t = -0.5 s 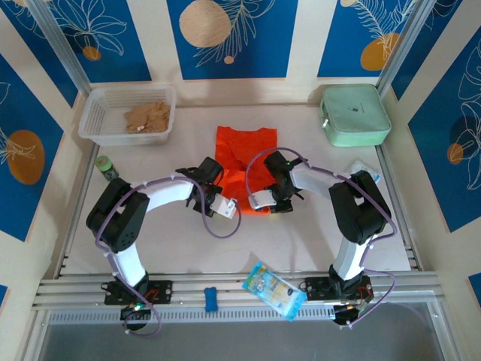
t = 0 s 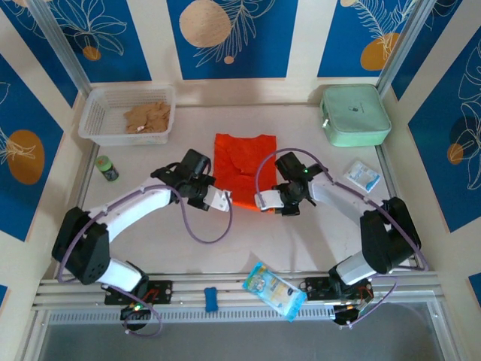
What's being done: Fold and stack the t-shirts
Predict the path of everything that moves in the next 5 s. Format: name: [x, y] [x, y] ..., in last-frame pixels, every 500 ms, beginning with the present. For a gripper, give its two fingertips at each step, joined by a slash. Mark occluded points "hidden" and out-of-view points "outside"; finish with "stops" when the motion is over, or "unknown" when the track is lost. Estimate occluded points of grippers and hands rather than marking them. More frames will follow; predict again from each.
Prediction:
orange-red t-shirt: [244, 172] [240, 185] [236, 197] [233, 196] [233, 190] [232, 185] [232, 181] stops
robot's left gripper: [217, 196]/[217, 196] [211, 214]/[211, 215] [207, 219]/[207, 220] [202, 195]/[202, 195] [205, 173]/[205, 173] [206, 166]/[206, 167] [200, 158]/[206, 168] [190, 140]/[204, 155] [165, 111]/[189, 120] [178, 173]/[194, 173] [191, 188]/[202, 187]
robot's right gripper: [276, 209]/[276, 209] [276, 221]/[276, 221] [275, 218]/[275, 218] [269, 194]/[269, 194] [264, 174]/[264, 174] [260, 167]/[260, 167] [256, 165]/[260, 155] [255, 144]/[269, 125] [281, 123]/[307, 115] [268, 171]/[285, 173] [260, 183]/[273, 185]

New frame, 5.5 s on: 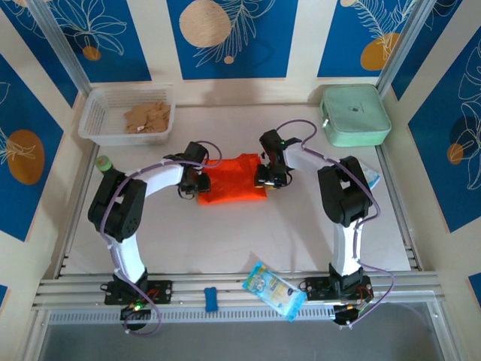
orange-red t-shirt: [232, 179] [237, 165] [241, 150] [242, 142] [242, 134] [243, 127] stops
robot's left gripper: [198, 190]/[206, 189] [206, 183]/[209, 183] [216, 160]/[216, 160] [218, 138]/[219, 138] [215, 133]/[219, 133] [207, 124]/[222, 124] [187, 94]/[212, 96] [150, 136]/[179, 140] [145, 182]/[171, 185] [142, 165]/[168, 168] [146, 169]/[171, 172]
robot's right gripper: [260, 186]/[268, 187] [261, 186]/[261, 186] [266, 162]/[266, 162] [271, 139]/[271, 139] [270, 132]/[274, 133] [268, 124]/[283, 128] [277, 112]/[296, 114] [307, 156]/[328, 157] [302, 179]/[321, 176] [305, 164]/[329, 162] [304, 166]/[327, 164]

